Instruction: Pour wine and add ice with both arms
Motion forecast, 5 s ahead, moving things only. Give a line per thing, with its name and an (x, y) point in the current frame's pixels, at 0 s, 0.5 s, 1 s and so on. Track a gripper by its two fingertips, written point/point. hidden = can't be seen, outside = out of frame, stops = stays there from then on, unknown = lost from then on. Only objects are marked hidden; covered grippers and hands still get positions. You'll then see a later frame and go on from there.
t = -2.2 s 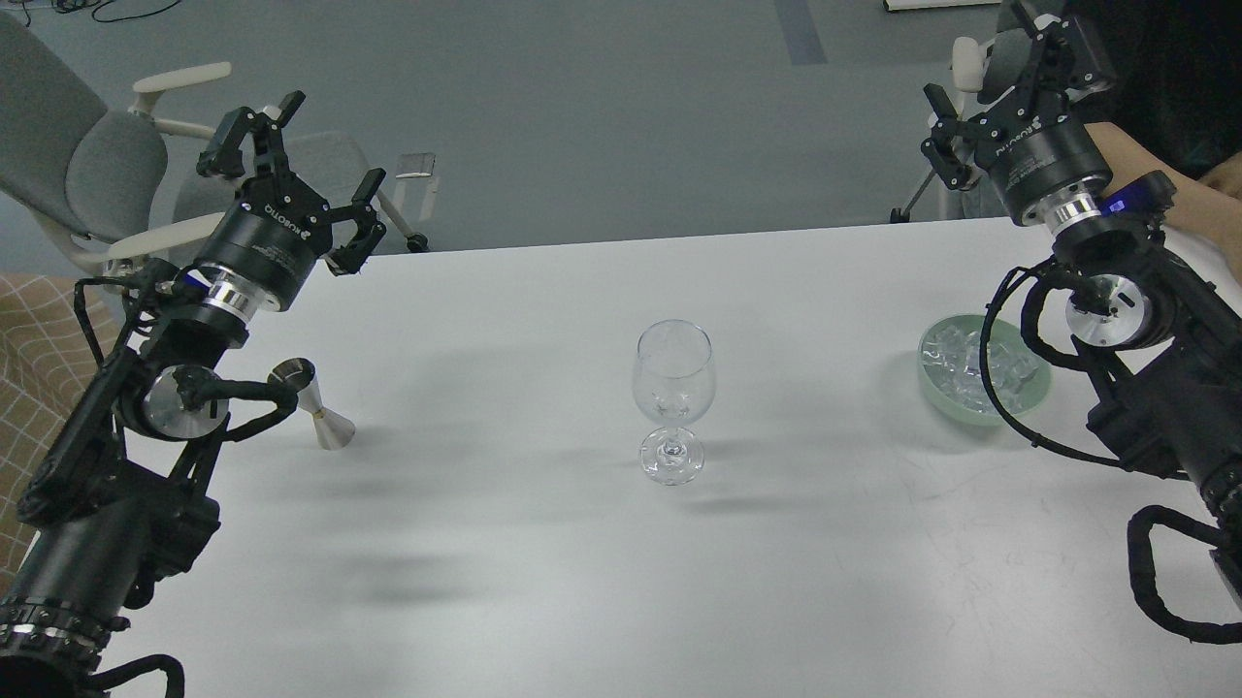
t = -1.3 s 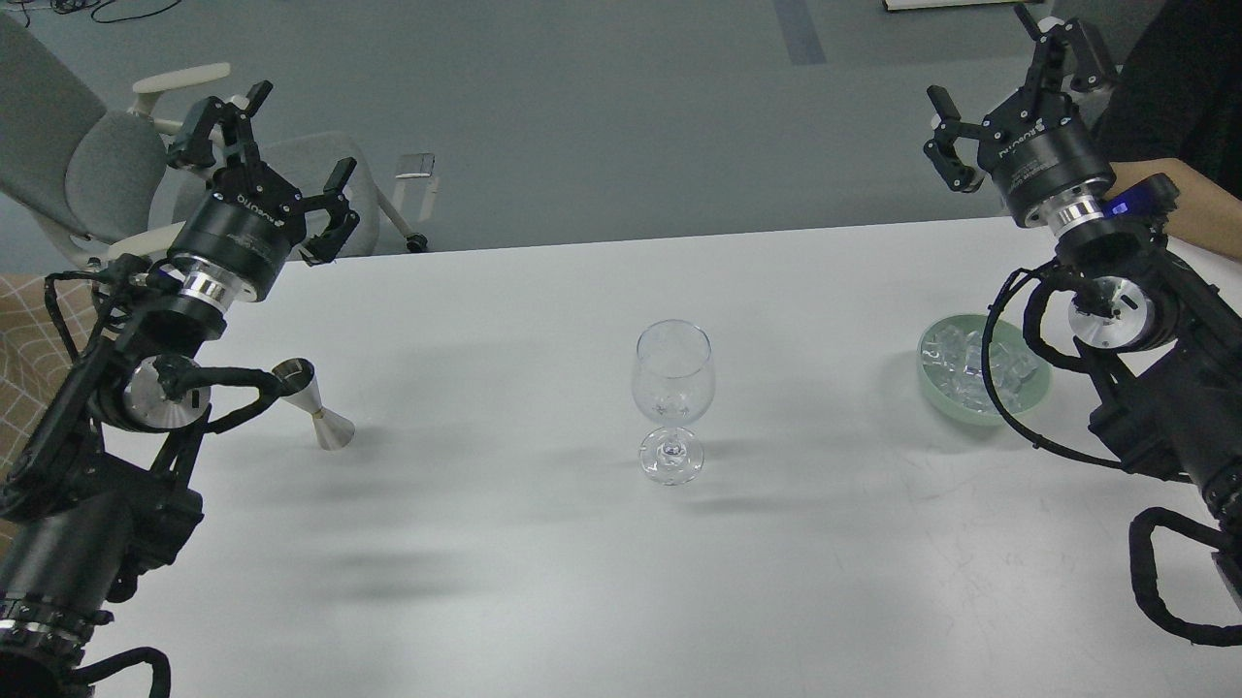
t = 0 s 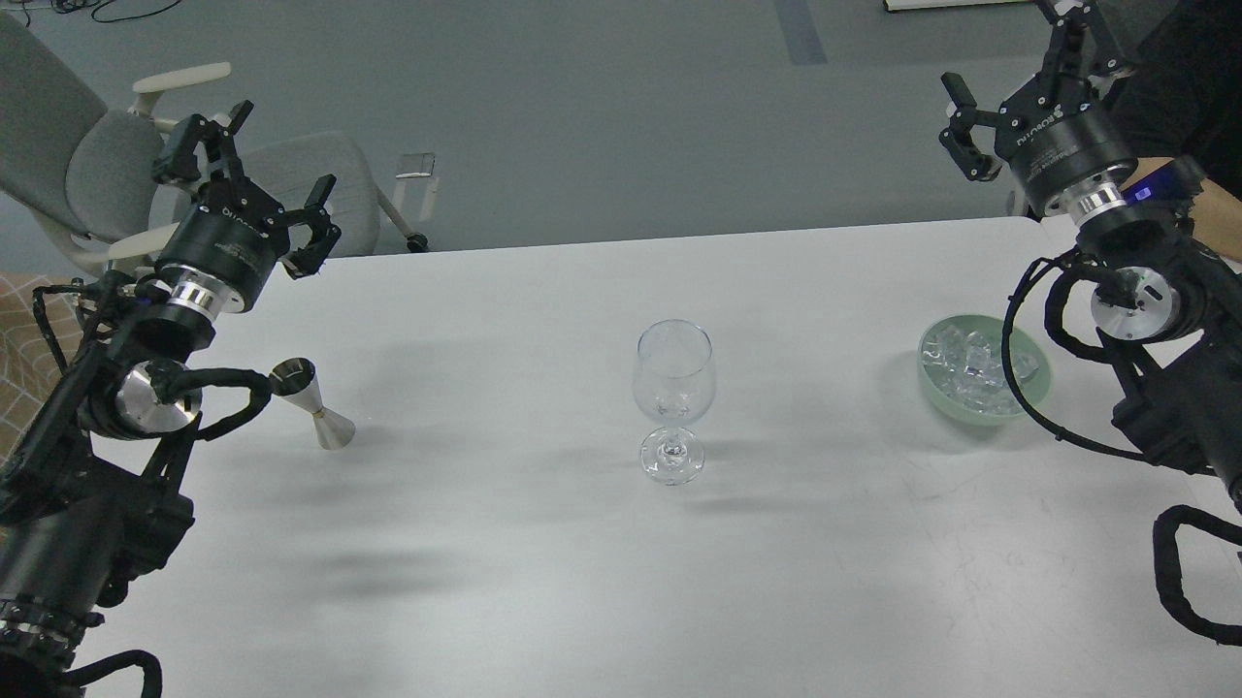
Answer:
robot's left gripper: (245, 103)/(325, 172) (258, 99)/(338, 169) (232, 101)/(322, 173) (131, 226)/(238, 287) (125, 373)/(230, 419) (202, 409)/(296, 435) (251, 415)/(338, 438) (264, 390)/(348, 411) (283, 387)/(352, 406) (296, 377)/(342, 390) (321, 371)/(327, 373)
robot's right gripper: outside/(953, 74) (1026, 8)/(945, 88) (1024, 12)/(944, 92) (1021, 26)/(943, 105) (1018, 30)/(941, 109) (1016, 33)/(940, 112) (1015, 35)/(940, 113) (1004, 48)/(932, 126) stops

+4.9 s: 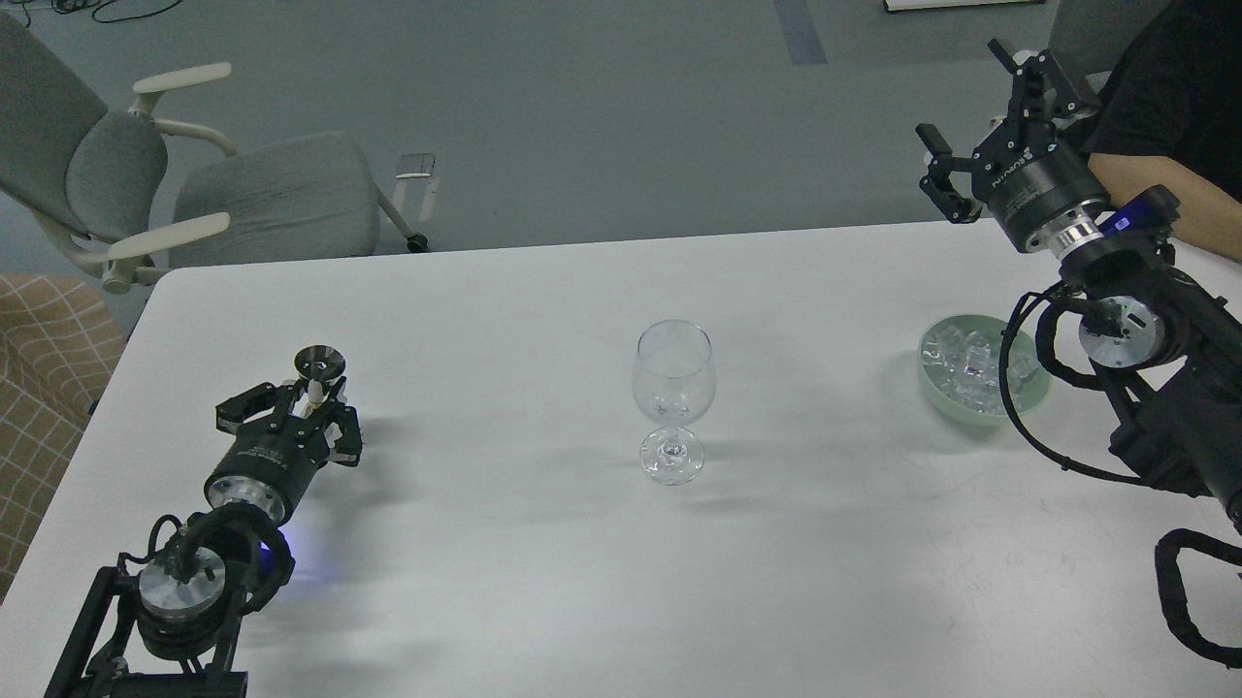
steel jigger: (316, 394) (316, 367) (351, 318) (421, 305) (484, 285) (518, 289) (542, 288) (559, 285) (603, 295) (607, 291) (607, 278)
robot's left gripper: (320, 374)/(327, 376) (324, 357)/(324, 357) (331, 287)/(331, 287) (438, 292)/(438, 292) (495, 273)/(495, 273) (535, 275)/(535, 275) (560, 279)/(560, 279) (574, 267)/(574, 267) (616, 278)/(616, 278) (615, 271)/(615, 271) (612, 263)/(612, 263)

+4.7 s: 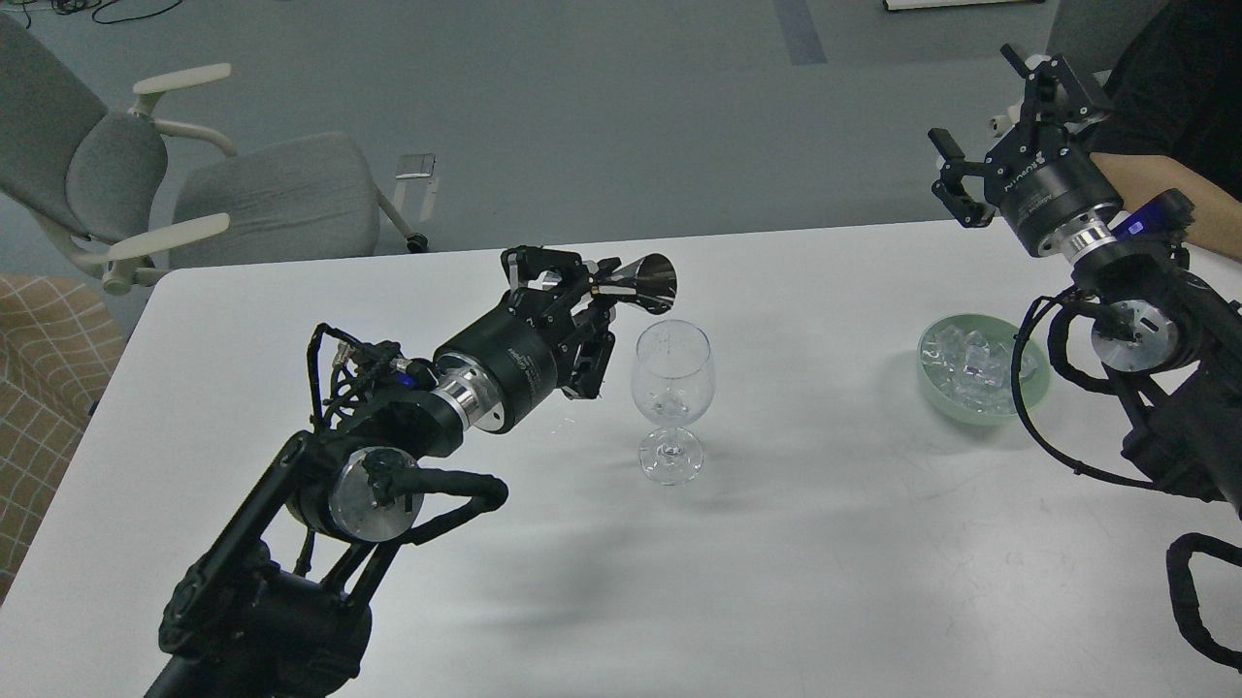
steel jigger: (607, 285) (607, 272) (607, 262) (599, 249) (585, 244) (550, 237) (466, 281) (382, 325) (315, 363) (317, 373) (323, 381)
robot's left gripper: (616, 271)/(616, 271) (611, 253)/(611, 253) (612, 238)/(612, 238) (607, 229)/(607, 229) (611, 227)/(611, 227) (553, 216)/(553, 216) (409, 231)/(409, 231) (346, 310)/(346, 310) (316, 354)/(327, 356) (305, 361)/(338, 367) (302, 365)/(342, 373)
robot's right gripper: (1008, 52)/(938, 131) (1008, 53)/(938, 132) (1007, 58)/(937, 136) (1007, 58)/(938, 136) (1007, 58)/(938, 136) (1008, 64)/(939, 142) (1004, 66)/(935, 143) (987, 73)/(923, 150) stops

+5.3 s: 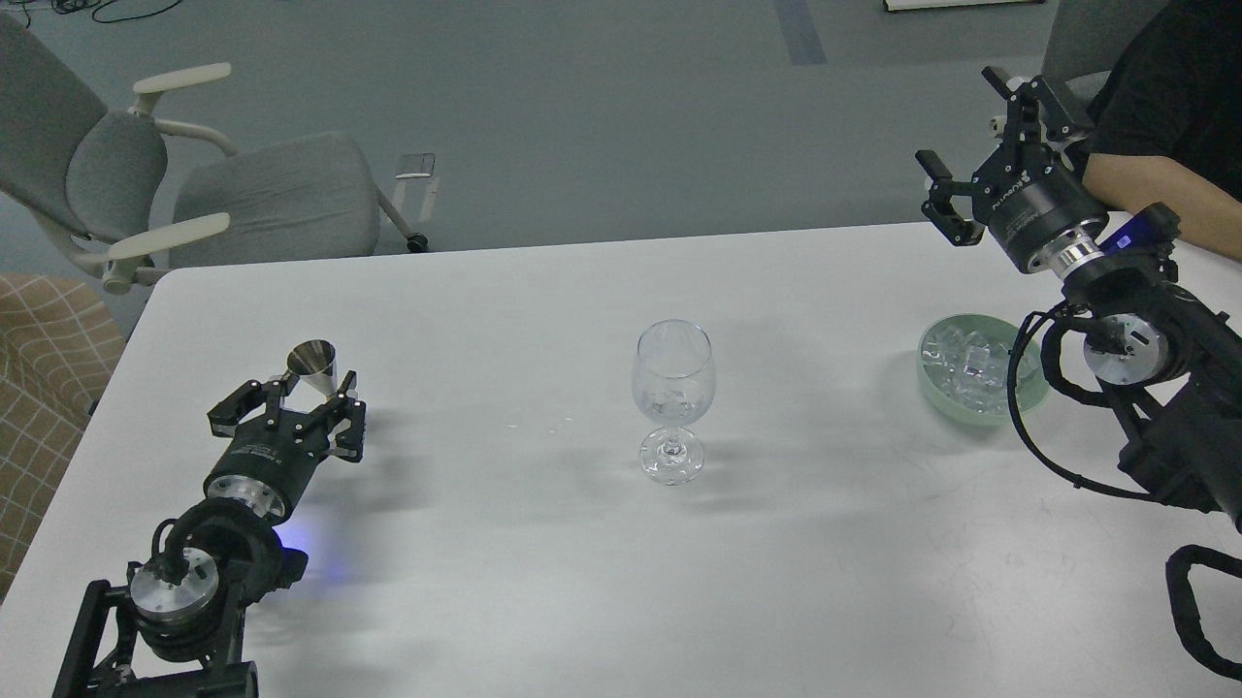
robot's left gripper: (291, 365)/(352, 377) (279, 369)/(361, 388) (220, 415)/(305, 447) outside/(95, 255) (105, 41)/(192, 126) (190, 46)/(271, 128) (217, 61)/(296, 140) stops
robot's right gripper: (989, 75)/(924, 153) (988, 77)/(923, 154) (993, 79)/(929, 155) (1008, 56)/(943, 136) (1042, 77)/(1024, 156) (1033, 220)/(1090, 232) (979, 338)/(1044, 321) (952, 367)/(1014, 347) (953, 366)/(1000, 350) (959, 366)/(994, 354) (955, 369)/(987, 358)

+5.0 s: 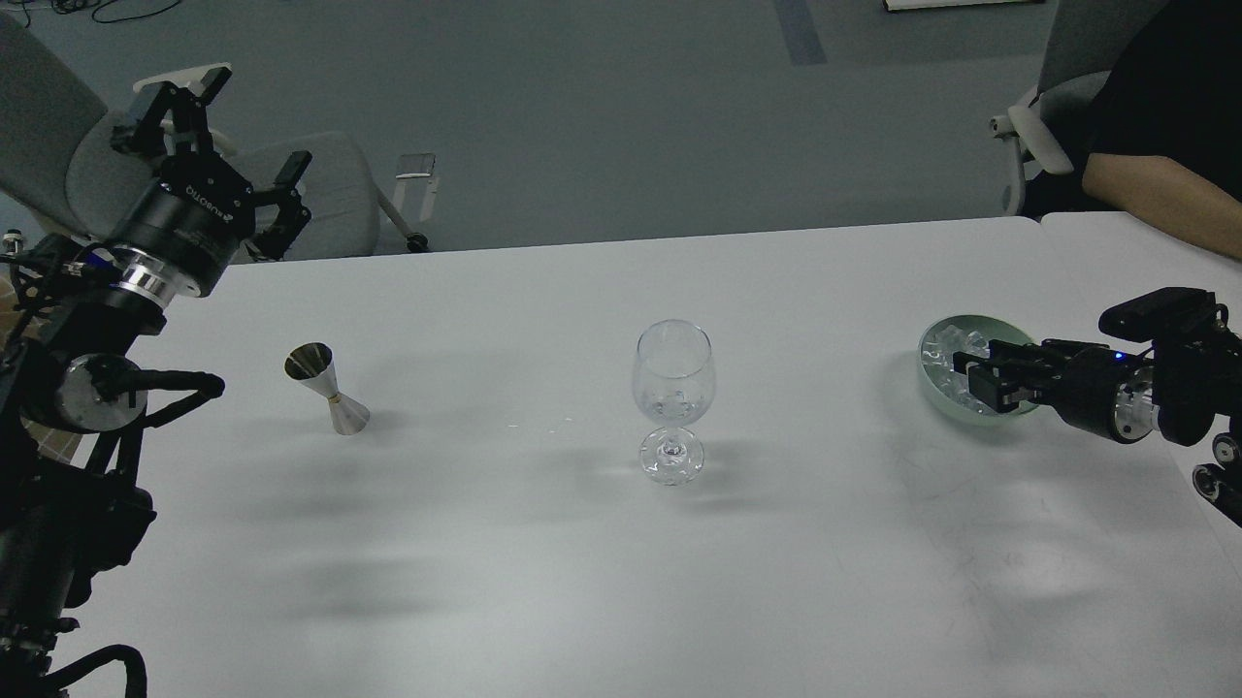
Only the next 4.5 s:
clear ice cube: (974, 357) (969, 325) (965, 278) (961, 231) (818, 249) (672, 300) (664, 323) (657, 346) (670, 404) (671, 405)
robot's right gripper: (955, 369)/(987, 358) (966, 365)/(967, 365) (979, 329)/(979, 329) (943, 235)/(943, 235) (749, 247)/(749, 247) (660, 310)/(660, 310) (650, 334)/(650, 333) (636, 348)/(646, 335) (632, 356)/(655, 324) (624, 313)/(675, 252)

